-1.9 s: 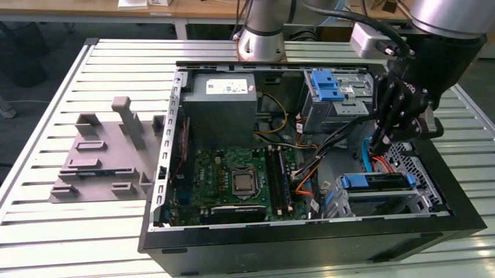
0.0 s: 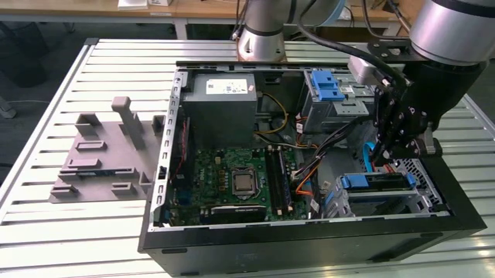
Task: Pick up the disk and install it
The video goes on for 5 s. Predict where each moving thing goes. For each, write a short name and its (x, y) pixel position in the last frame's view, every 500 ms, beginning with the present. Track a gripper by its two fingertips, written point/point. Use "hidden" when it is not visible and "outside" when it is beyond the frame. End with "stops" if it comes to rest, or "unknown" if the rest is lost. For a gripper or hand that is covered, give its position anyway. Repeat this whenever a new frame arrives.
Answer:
gripper: (378, 159)/(380, 162) (378, 159)/(380, 162) (378, 159)/(380, 162) (379, 159)/(380, 162) (378, 161)/(380, 164) (379, 164)/(380, 168) (378, 166)/(380, 170) (378, 167)/(380, 170) stops

